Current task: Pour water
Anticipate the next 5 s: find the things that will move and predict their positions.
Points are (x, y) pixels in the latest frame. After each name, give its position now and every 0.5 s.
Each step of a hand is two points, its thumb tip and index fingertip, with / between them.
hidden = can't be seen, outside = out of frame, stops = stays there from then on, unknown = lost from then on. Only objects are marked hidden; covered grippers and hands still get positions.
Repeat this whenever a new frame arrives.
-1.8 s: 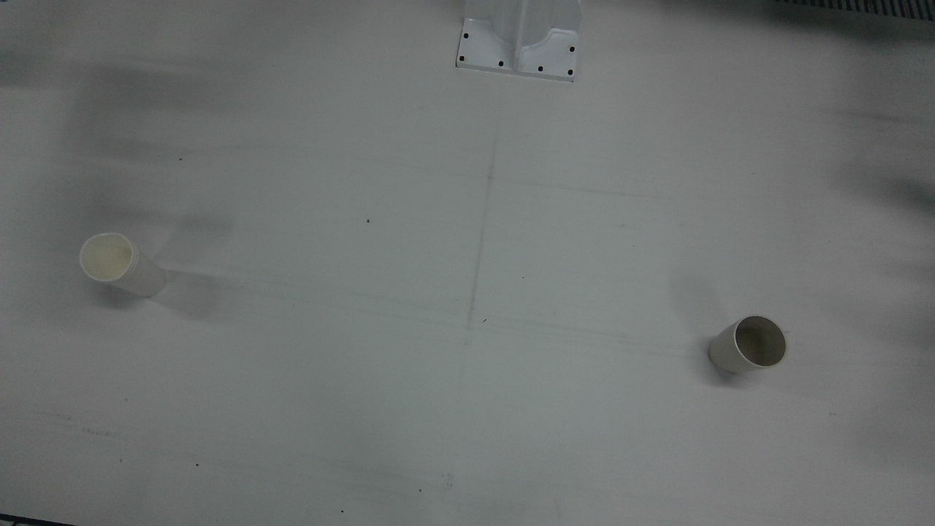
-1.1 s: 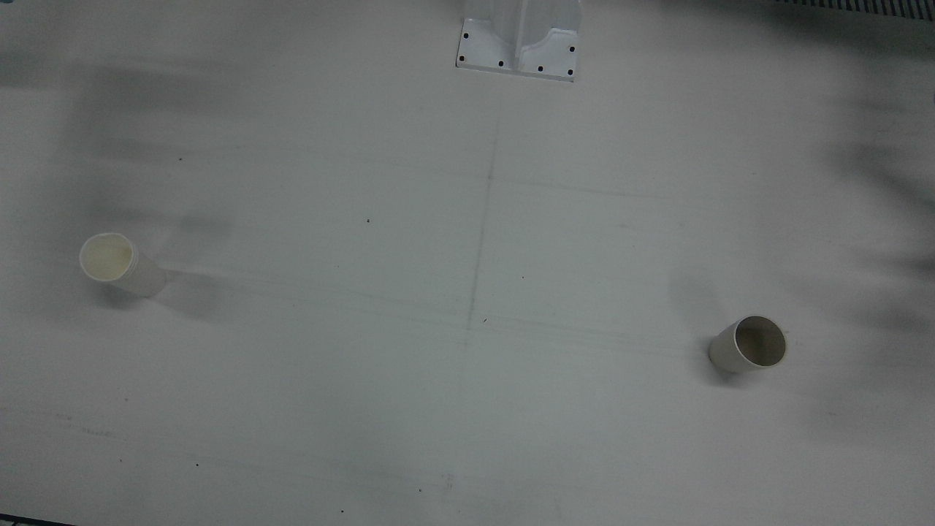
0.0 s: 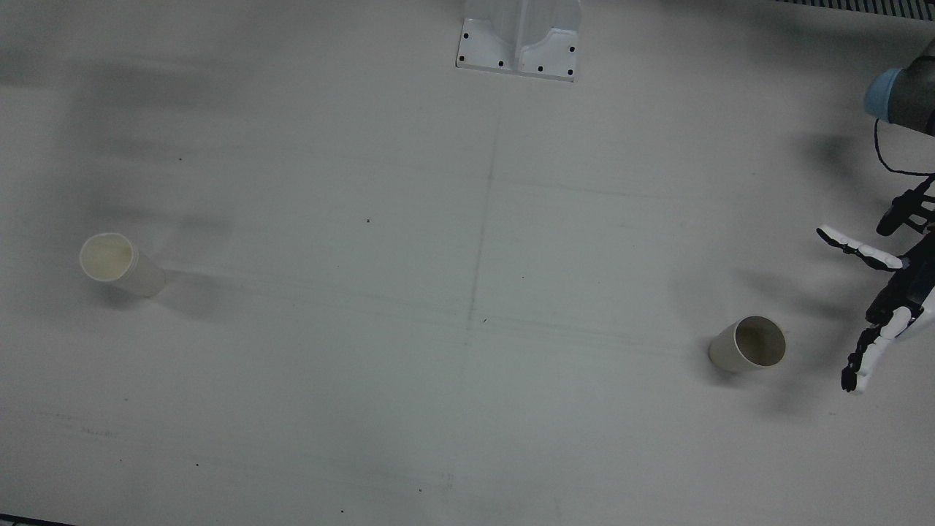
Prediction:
right robot hand: (818, 228)/(853, 390) (792, 245)/(822, 404) (771, 254)/(801, 410) (753, 257)/(787, 412) (740, 264)/(775, 416) (729, 269)/(764, 417) (721, 273)/(753, 416) (712, 276)/(742, 415) (714, 279)/(744, 418) (716, 281)/(745, 420) (716, 287)/(745, 417)

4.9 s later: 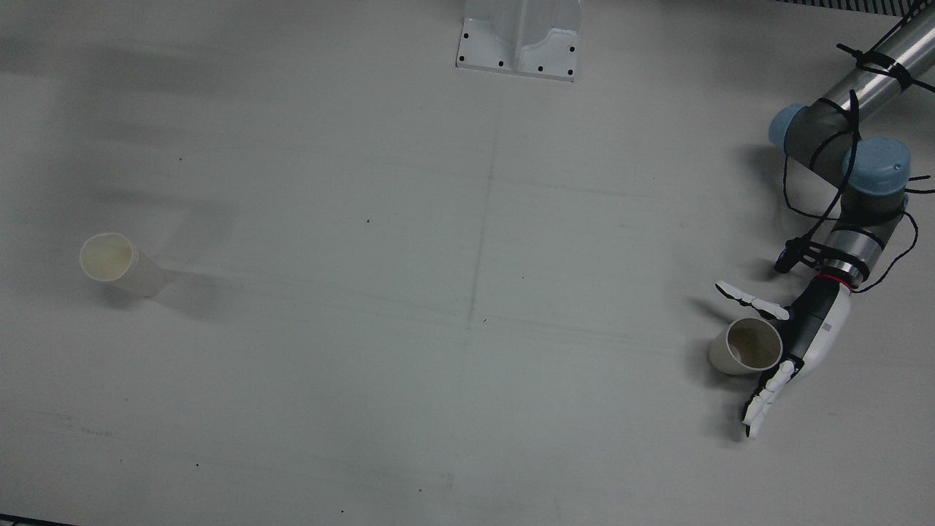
white paper cup with dark interior: (745, 346) (746, 346) (746, 345) (748, 344) (753, 341) (759, 338) (762, 338) (763, 341) (764, 343) (771, 344) (777, 345)
left robot hand: outside outside outside outside outside outside outside outside (27, 200)/(1, 313) (68, 202)/(22, 317) (108, 204)/(42, 321)
right robot hand: (717, 283)/(747, 422) (713, 300)/(738, 400) (709, 316)/(730, 377) (707, 326)/(726, 360) (711, 322)/(731, 359) (715, 319)/(736, 357) (717, 318)/(738, 358) (717, 321)/(740, 362) (718, 323)/(741, 365) (723, 324)/(748, 367) (728, 326)/(755, 369)

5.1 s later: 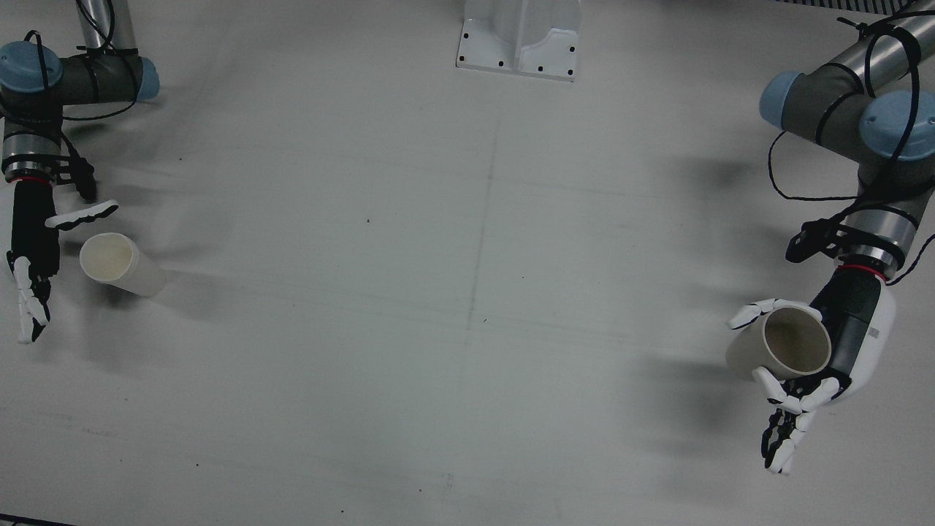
white paper cup with dark interior: (779, 345) (789, 350) (794, 352) (799, 354) (804, 356) (809, 358) (815, 361) (815, 361) (816, 361) (819, 363) (823, 365)
left robot hand: (117, 205)/(47, 321) (135, 207)/(72, 316) (148, 211)/(87, 314) (154, 213)/(90, 316) (159, 215)/(92, 318) (160, 215)/(91, 319) (152, 212)/(82, 315) (149, 216)/(79, 317) (149, 221)/(80, 320) (155, 227)/(88, 325) (159, 236)/(101, 322)
right robot hand: (729, 326)/(757, 370) (739, 330)/(767, 375) (743, 332)/(772, 377) (747, 333)/(777, 379) (753, 336)/(782, 382) (758, 338)/(787, 385) (762, 340)/(793, 387) (763, 340)/(793, 387) (763, 341)/(794, 388) (766, 342)/(797, 389) (770, 344)/(802, 391)

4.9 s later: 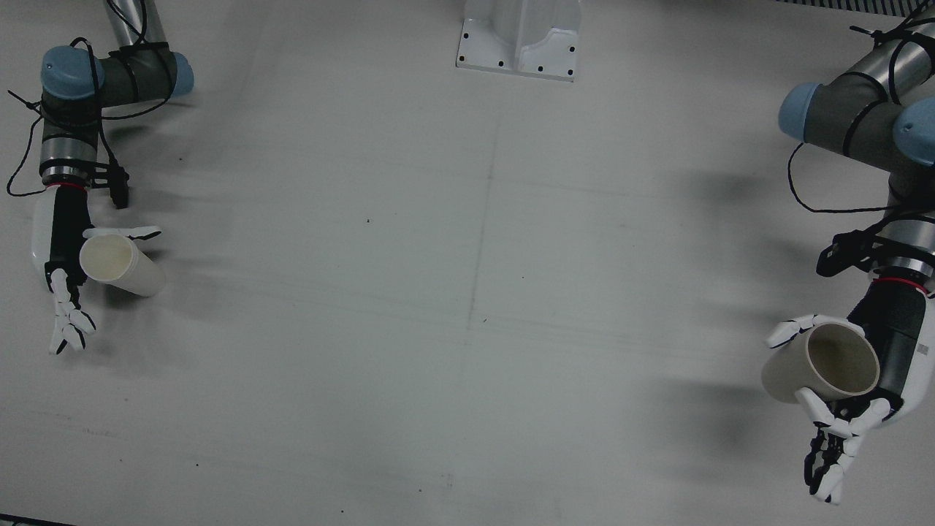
white paper cup with stacked rims: (121, 264) (118, 267) (113, 257) (108, 240) (103, 223) (117, 190) (161, 163) (228, 144) (254, 133) (242, 131) (234, 133)
white paper cup with dark interior: (821, 364) (830, 368) (818, 364) (796, 356) (773, 347) (607, 252) (492, 196) (427, 177) (392, 175) (384, 189) (369, 186)
left robot hand: (159, 231)/(93, 329) (158, 251)/(125, 300) (158, 249)/(133, 277) (159, 235)/(129, 257) (159, 220)/(125, 237) (170, 203)/(141, 203) (208, 187)/(186, 179) (266, 172)/(254, 164) (286, 161)/(279, 158) (268, 152)/(263, 160) (254, 153)/(254, 166)
right robot hand: (768, 343)/(799, 390) (776, 348)/(809, 394) (765, 343)/(796, 389) (744, 333)/(770, 379) (722, 322)/(744, 369) (603, 224)/(575, 266) (512, 168)/(459, 204) (450, 151)/(395, 182) (414, 150)/(359, 179) (405, 163)/(349, 194) (390, 161)/(334, 192)

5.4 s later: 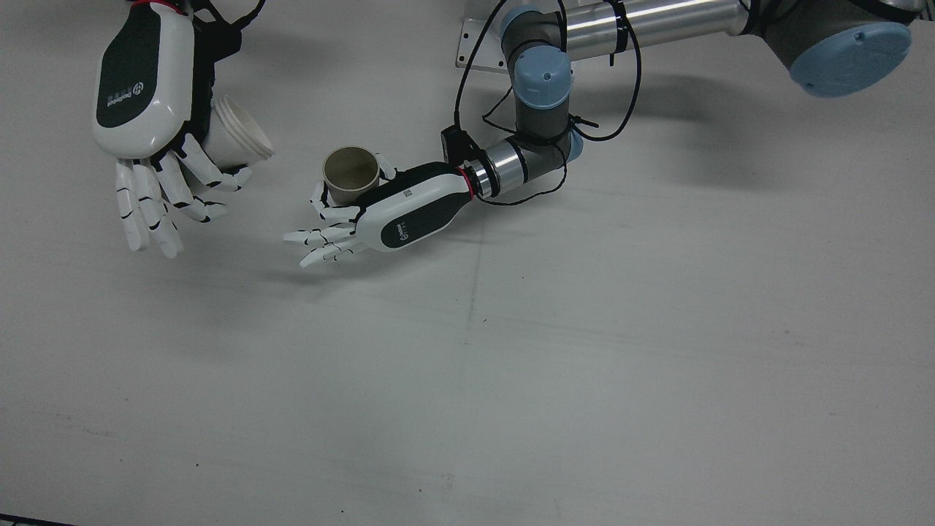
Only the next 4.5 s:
white paper cup with stacked rims: (229, 136) (257, 135) (261, 129) (214, 103) (120, 68) (159, 172) (184, 185) (197, 124) (211, 66) (240, 43)
white paper cup with dark interior: (354, 178) (342, 174) (339, 175) (340, 178) (360, 199) (488, 311) (603, 377) (708, 407) (808, 435) (834, 431)
left robot hand: (243, 158)/(248, 172) (269, 160)/(275, 172) (272, 155)/(278, 167) (231, 135)/(235, 140) (141, 92)/(135, 76) (76, 28)/(57, 23) outside outside outside outside
right robot hand: (374, 155)/(318, 184) (363, 151)/(306, 180) (361, 151)/(303, 181) (364, 153)/(304, 184) (383, 173)/(322, 206) (488, 277)/(451, 327) (585, 343)/(568, 398) (677, 379)/(677, 427) (764, 413)/(780, 454) (790, 405)/(807, 450)

